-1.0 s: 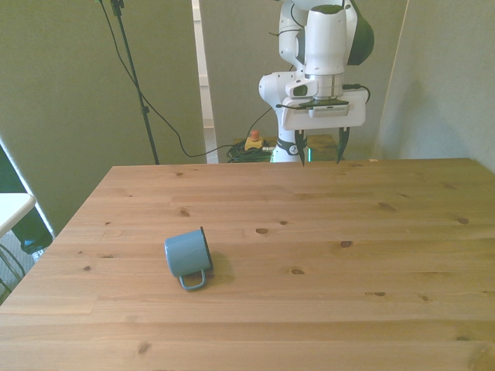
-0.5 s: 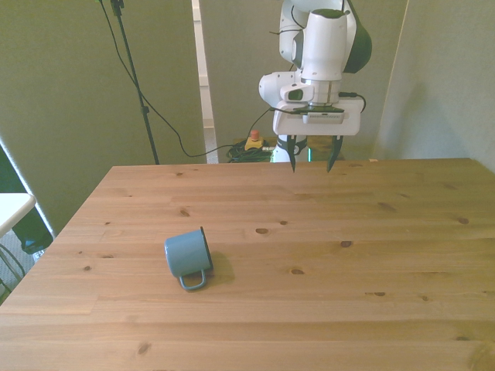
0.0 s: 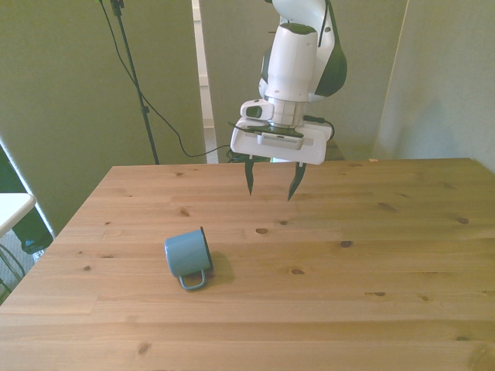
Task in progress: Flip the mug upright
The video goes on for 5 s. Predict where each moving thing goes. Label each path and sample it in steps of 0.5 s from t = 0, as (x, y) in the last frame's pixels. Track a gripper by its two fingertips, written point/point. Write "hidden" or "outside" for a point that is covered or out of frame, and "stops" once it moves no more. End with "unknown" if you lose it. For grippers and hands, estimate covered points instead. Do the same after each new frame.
gripper: (251, 193)/(286, 199) (230, 208)/(267, 216) (191, 211)/(229, 224) (192, 206)/(227, 226) (195, 214)/(228, 235) (188, 217)/(220, 242) (174, 228)/(205, 254) (167, 225)/(197, 253) (169, 227)/(200, 254) (168, 229)/(199, 256) (172, 234)/(197, 255)

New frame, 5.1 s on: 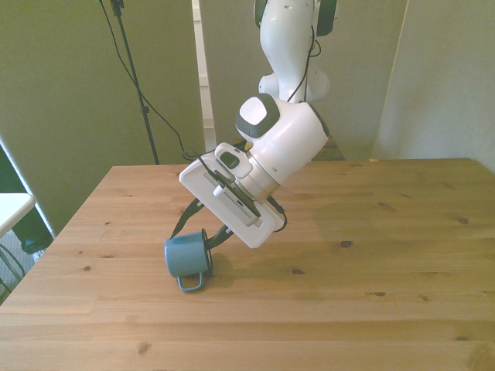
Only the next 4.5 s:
blue enamel mug: (188, 257) (190, 265) (195, 262) (215, 239) (267, 225) (302, 224) (314, 237) (320, 247) stops
gripper: (173, 235)/(196, 255) (179, 243)/(186, 250) (184, 247)/(185, 248) (188, 227)/(188, 227) (235, 220)/(235, 220) (275, 222)/(275, 222) (291, 235)/(291, 235) (297, 246)/(297, 246) (296, 246)/(298, 246) (278, 231)/(299, 234)

